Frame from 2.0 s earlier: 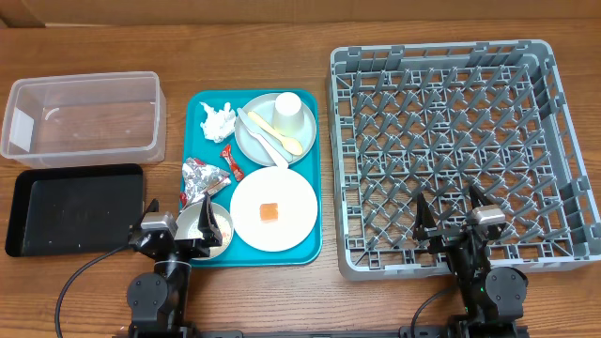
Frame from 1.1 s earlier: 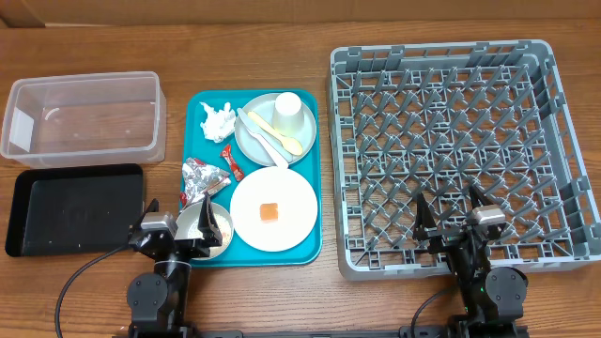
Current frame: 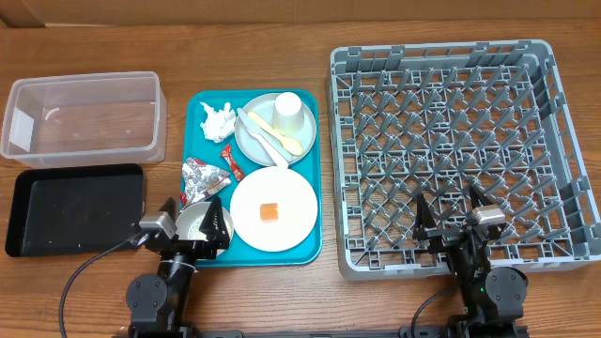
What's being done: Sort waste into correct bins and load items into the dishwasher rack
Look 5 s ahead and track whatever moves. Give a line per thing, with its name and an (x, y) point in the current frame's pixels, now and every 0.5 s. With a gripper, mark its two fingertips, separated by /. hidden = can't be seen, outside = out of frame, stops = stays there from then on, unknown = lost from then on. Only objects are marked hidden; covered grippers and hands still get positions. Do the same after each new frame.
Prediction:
robot's left gripper: (174, 200)/(216, 197) (199, 205)/(233, 206) (147, 229)/(194, 210) (155, 240)/(198, 211) (155, 260)/(194, 226) (163, 248)/(199, 218) (176, 255)/(211, 226) (178, 258)/(208, 235) (182, 257)/(199, 244) (190, 251)/(192, 249) (189, 245)/(189, 244)

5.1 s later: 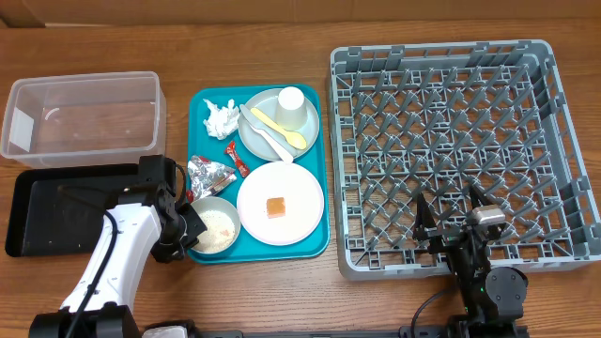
small grey bowl: (212, 225) (210, 218) (208, 214) (208, 212) stops
white rice: (214, 231) (212, 223) (210, 218) (211, 217) stops
robot's left gripper: (189, 245)/(189, 245) (186, 239)/(186, 239) (184, 234)/(184, 234) (184, 233)/(185, 233) (185, 229)/(185, 229) stops

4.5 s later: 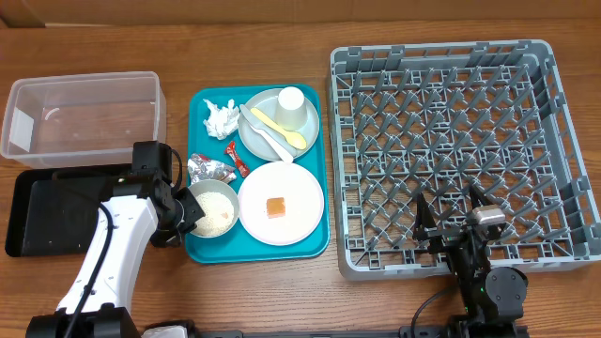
small grey bowl: (210, 208) (210, 208) (210, 208) (212, 213) (215, 221) stops
white rice: (212, 213) (212, 213) (212, 213) (215, 217) (219, 226) stops
robot's left gripper: (187, 227)/(188, 227) (184, 227)/(184, 227) (186, 228)/(186, 228) (186, 223)/(186, 223) (194, 241)/(196, 240) (177, 246)/(202, 230) (139, 232)/(165, 209) (85, 274)/(113, 220) (76, 265)/(98, 209) (51, 280)/(66, 221) (58, 279)/(73, 220)
robot's right gripper: (420, 194)/(469, 186) (420, 194)/(469, 186) (420, 194)/(469, 186) (420, 194)/(469, 186) (420, 194)/(469, 186) (420, 194)/(469, 186) (420, 194)/(469, 186) (384, 231)/(413, 196) (399, 257)/(421, 203) (403, 177)/(429, 124) (375, 148)/(407, 116)

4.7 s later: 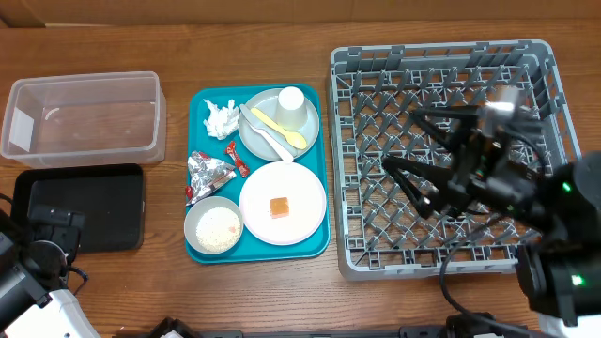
small grey bowl: (214, 225) (214, 225) (214, 225) (214, 225) (214, 225) (213, 226) (212, 227) (211, 228) (211, 228) (207, 231) (192, 227)
white rice: (219, 230) (219, 230) (219, 230) (219, 230) (219, 230) (218, 231) (216, 232) (215, 233) (214, 235) (211, 236) (195, 233)
robot's left gripper: (51, 281)/(66, 222) (62, 275)/(77, 217) (102, 244)/(126, 200) (168, 225)/(207, 206) (200, 224)/(247, 217) (221, 228)/(263, 226) (225, 237)/(260, 234) (228, 234)/(252, 232) (223, 231)/(245, 230) (234, 231)/(235, 231) (232, 230)/(232, 230)
robot's right gripper: (383, 159)/(408, 112) (380, 142)/(417, 116) (396, 125)/(442, 111) (448, 101)/(495, 115) (535, 116)/(578, 152) stops

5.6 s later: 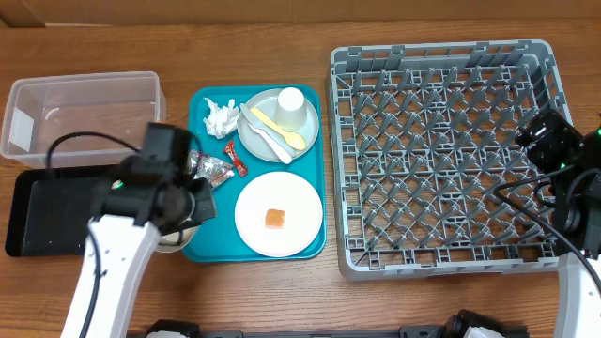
small grey bowl: (170, 222) (146, 219) (128, 202) (101, 197) (87, 190) (90, 180) (95, 174) (103, 180) (104, 178) (103, 174) (98, 173)
white rice: (173, 227) (150, 226) (131, 208) (104, 203) (88, 197) (91, 191) (95, 187) (105, 193) (108, 193) (109, 197) (108, 202)
robot's left gripper: (197, 211)/(197, 211) (171, 205)/(171, 205) (150, 186)/(150, 186) (118, 179)/(119, 178) (80, 167)/(80, 167) (83, 158)/(83, 158) (100, 164)/(100, 164) (113, 173)/(113, 173) (108, 172)/(108, 172) stops

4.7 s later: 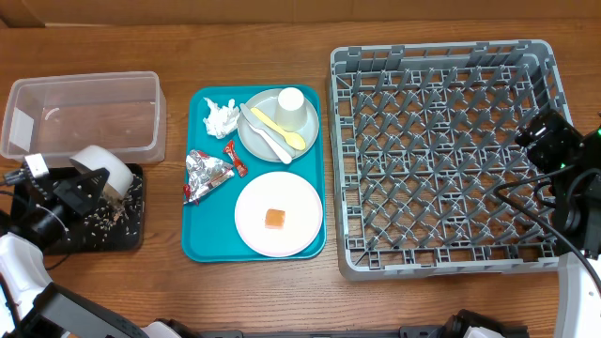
small grey bowl: (102, 173) (95, 173) (87, 174) (80, 175) (79, 173) (77, 172) (81, 174) (104, 166) (188, 130) (328, 116) (400, 104)
white rice: (109, 199) (107, 205) (105, 210) (103, 216) stops
robot's left gripper: (107, 173)/(107, 173) (106, 170)/(106, 170) (85, 183)/(85, 183) (83, 180)/(83, 180) (82, 180)/(82, 180) (81, 179)/(81, 179) (82, 180)/(82, 180) (99, 165)/(99, 164) (207, 135)/(207, 135) (339, 134)/(339, 134) (401, 127)/(401, 127)

